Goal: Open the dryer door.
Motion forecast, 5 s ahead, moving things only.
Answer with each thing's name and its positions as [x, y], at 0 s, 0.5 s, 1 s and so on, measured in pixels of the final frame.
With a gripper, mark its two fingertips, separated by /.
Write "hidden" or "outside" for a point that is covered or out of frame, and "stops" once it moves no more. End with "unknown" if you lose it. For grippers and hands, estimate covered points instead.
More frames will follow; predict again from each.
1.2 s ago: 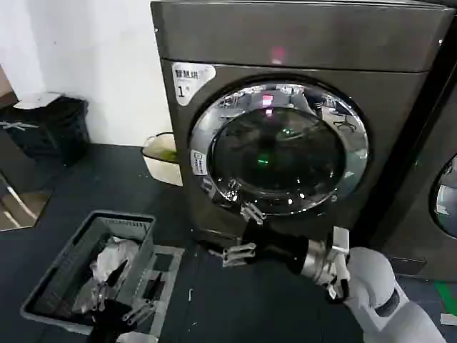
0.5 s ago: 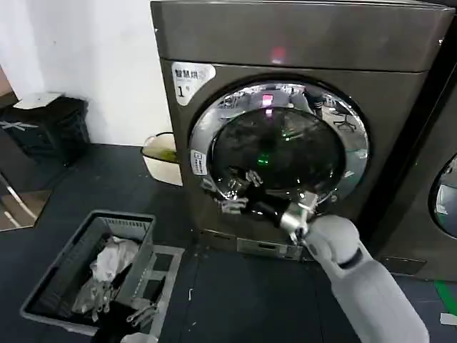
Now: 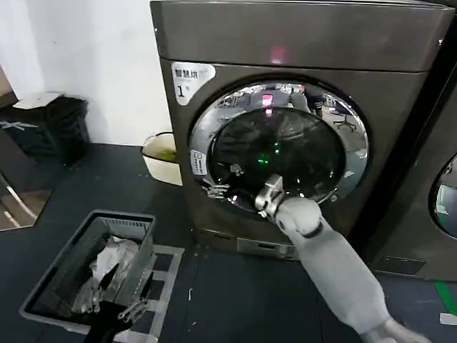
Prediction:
round glass dryer door: [278, 149] [278, 156] [277, 163] [283, 185] [290, 199] [318, 208] [363, 218] [408, 229] [441, 218] [445, 207] [448, 213]
robot's left gripper: [120, 270]/[152, 278] [118, 271]/[150, 278] [100, 251]/[128, 259] [97, 215]/[119, 223] [168, 202]/[183, 213] [240, 200]/[252, 217] [298, 223]/[310, 248] [361, 230]/[377, 260] [408, 215]/[432, 243] [358, 183]/[381, 208] [249, 206]/[260, 233]
robot's right gripper: [192, 178]/[209, 161] [183, 179]/[199, 163] [190, 220]/[199, 196] [219, 273]/[216, 239] [302, 275]/[302, 239] [422, 232]/[449, 217] outside outside outside outside outside

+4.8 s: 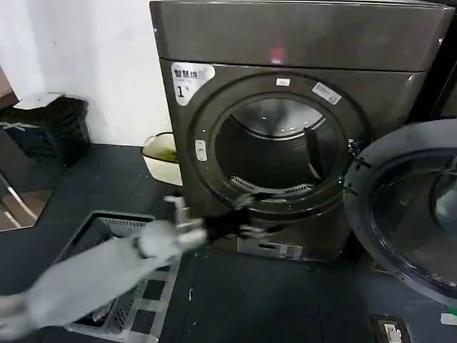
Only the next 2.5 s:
robot's left gripper: [295, 193]/[310, 220] [196, 230]/[201, 256] [128, 241]/[125, 267] [100, 246]/[89, 272] [93, 248]/[80, 274] [86, 250]/[73, 277]

